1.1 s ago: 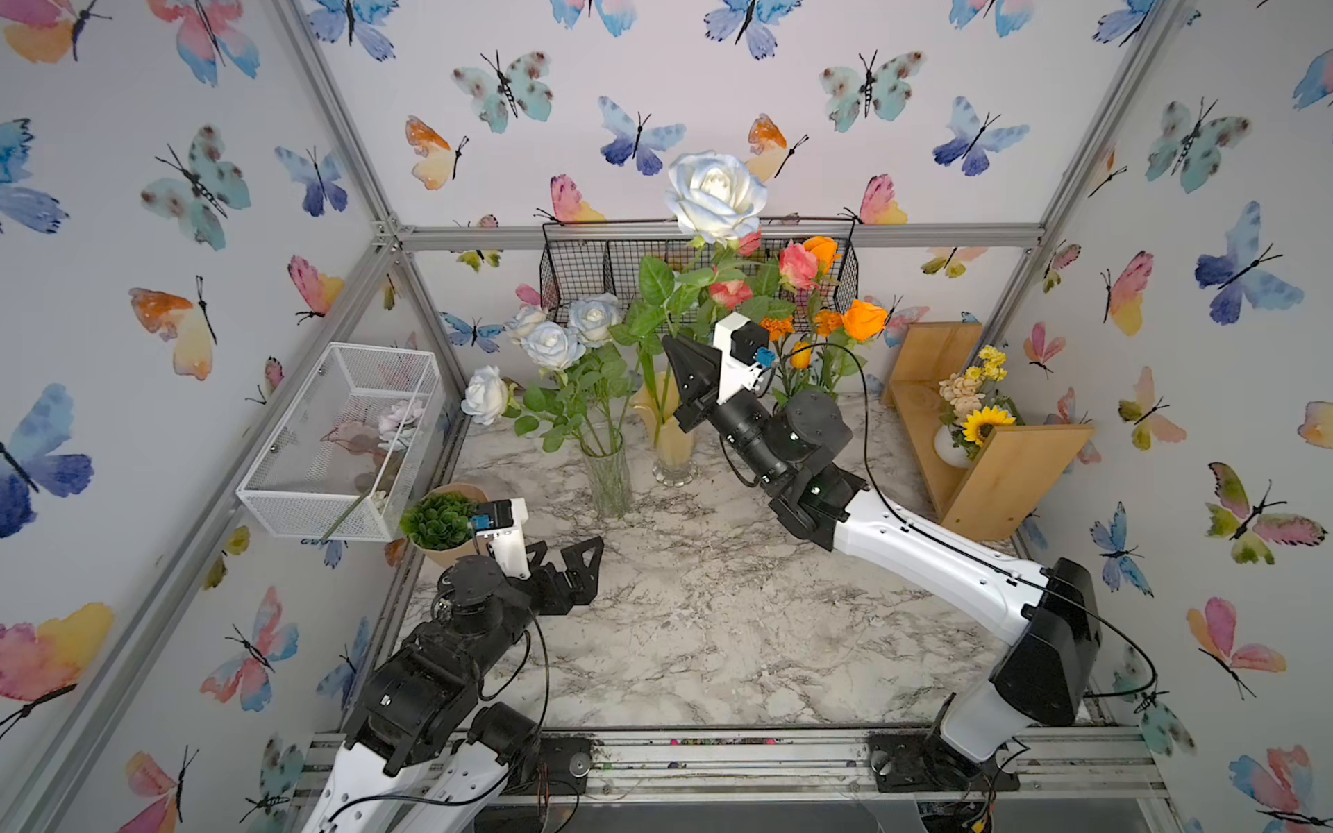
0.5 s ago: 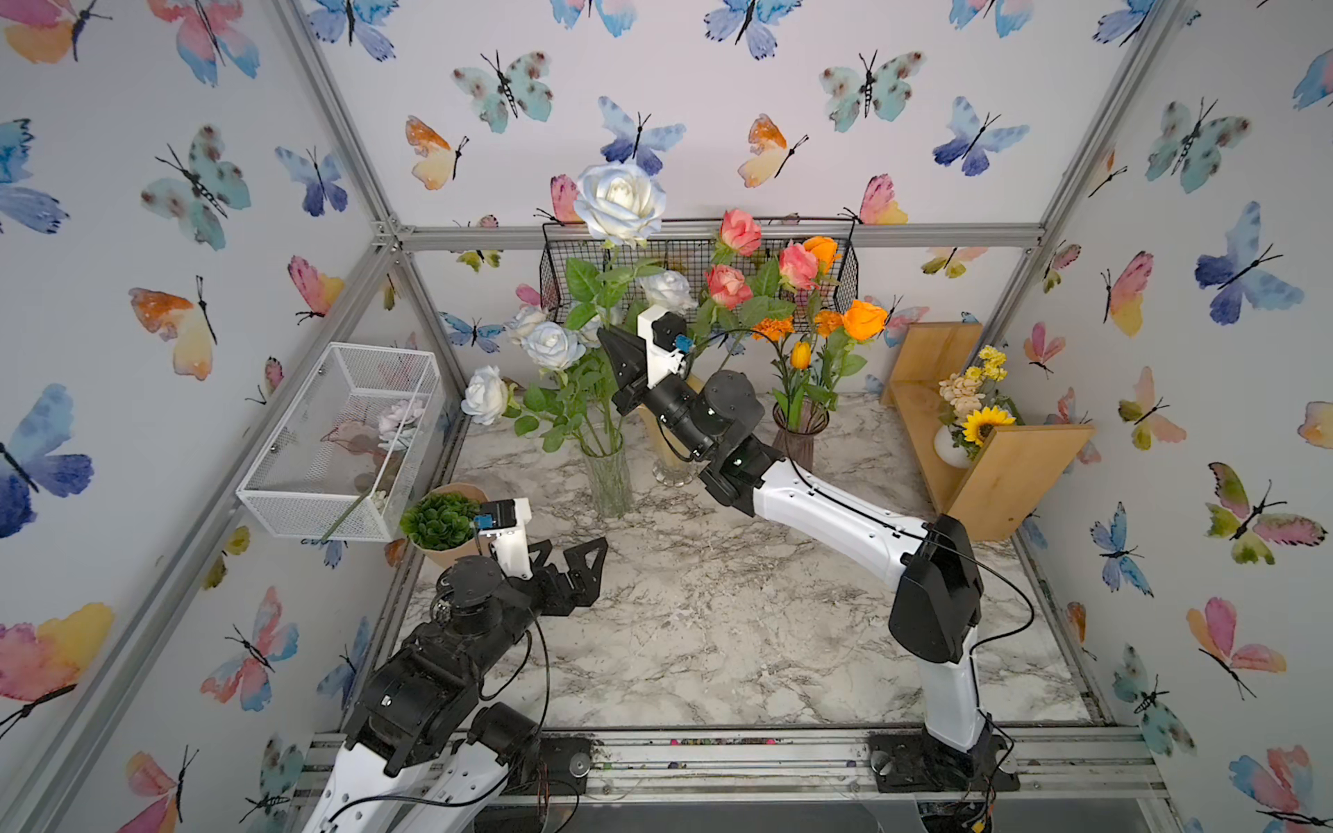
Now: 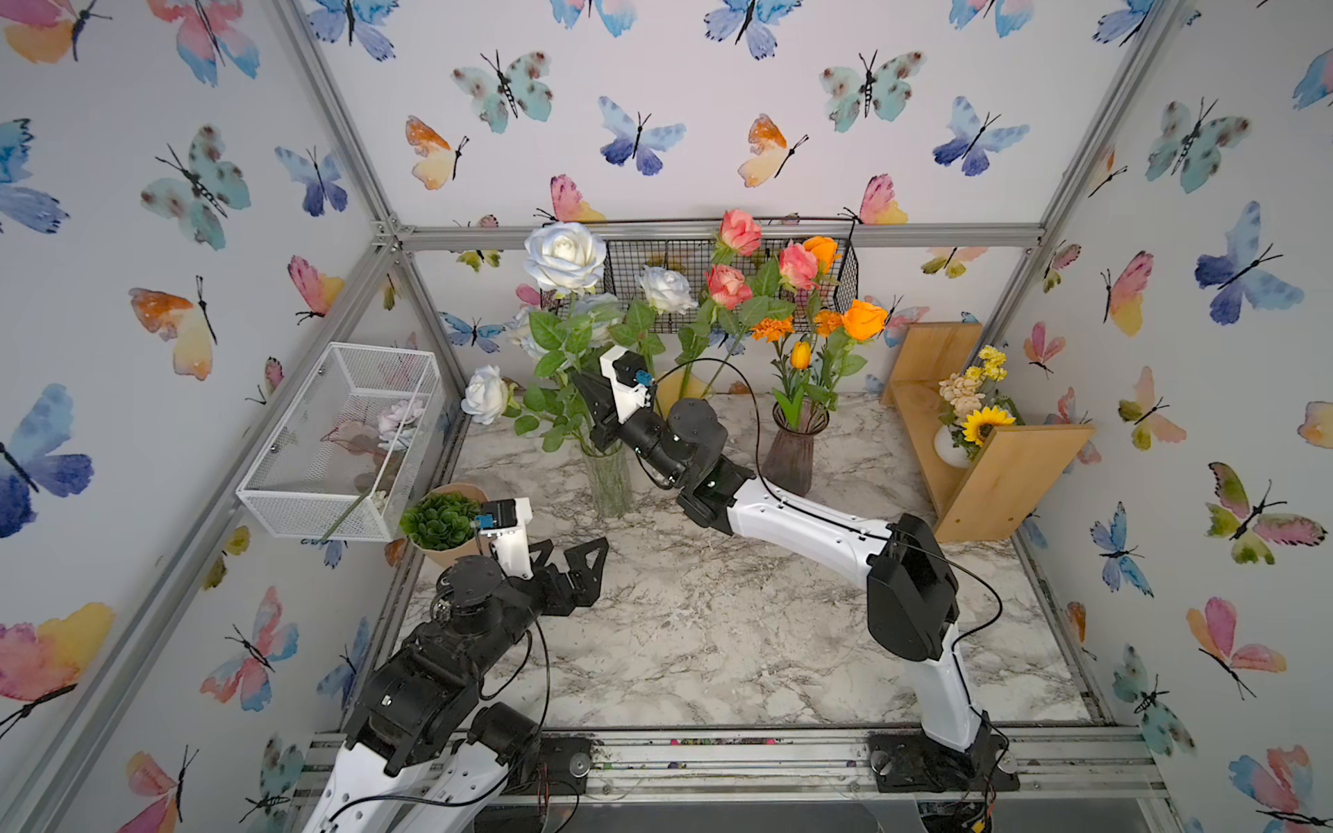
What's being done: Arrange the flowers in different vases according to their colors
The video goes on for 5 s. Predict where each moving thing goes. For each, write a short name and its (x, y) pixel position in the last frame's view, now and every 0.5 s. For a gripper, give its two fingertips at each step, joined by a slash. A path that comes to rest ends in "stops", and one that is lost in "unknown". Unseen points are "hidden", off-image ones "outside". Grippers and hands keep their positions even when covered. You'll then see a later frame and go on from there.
pale blue-white rose with leafy stem: (573, 344) (567, 372) (562, 401) (580, 426) (596, 436) (606, 439) stops
robot's left gripper: (552, 545)/(607, 542) (552, 545)/(607, 542) (552, 544)/(607, 542) (551, 544)/(606, 542) (550, 545)/(605, 543) (551, 545)/(606, 542) (552, 540)/(607, 530) (510, 538)/(571, 523) (489, 526)/(549, 511) (494, 525)/(552, 515) (506, 527)/(562, 519)
robot's right gripper: (574, 369)/(576, 368) (564, 415)/(575, 407) (549, 430)/(581, 404) (591, 446)/(635, 414) (665, 473)/(710, 446) (728, 495)/(782, 469) (837, 518)/(902, 521) (878, 519)/(941, 535) (891, 532)/(951, 548) (899, 526)/(958, 543) (883, 525)/(941, 534)

